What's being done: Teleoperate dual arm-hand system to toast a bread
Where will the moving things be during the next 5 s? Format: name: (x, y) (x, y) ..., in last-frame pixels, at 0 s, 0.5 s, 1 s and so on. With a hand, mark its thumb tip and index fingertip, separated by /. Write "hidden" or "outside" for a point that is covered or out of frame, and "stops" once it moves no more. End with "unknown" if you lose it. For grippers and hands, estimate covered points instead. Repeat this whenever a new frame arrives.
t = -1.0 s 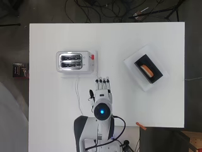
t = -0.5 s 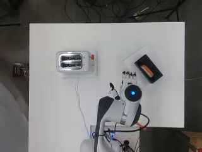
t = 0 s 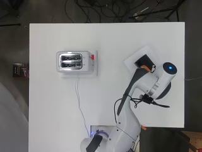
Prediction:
slice of bread: (147, 71) hidden hidden (130, 61) (98, 47) hidden hidden hidden (71, 58) stops
five-fingered robot hand: (142, 78)/(152, 71) (144, 75)/(151, 70) (146, 73)/(149, 69) (131, 67)/(134, 61) (97, 52)/(100, 45) (73, 57)/(73, 50) (67, 60)/(67, 53) (76, 61)/(78, 50) (91, 59)/(96, 42) (93, 58)/(100, 46) (93, 58)/(101, 41)

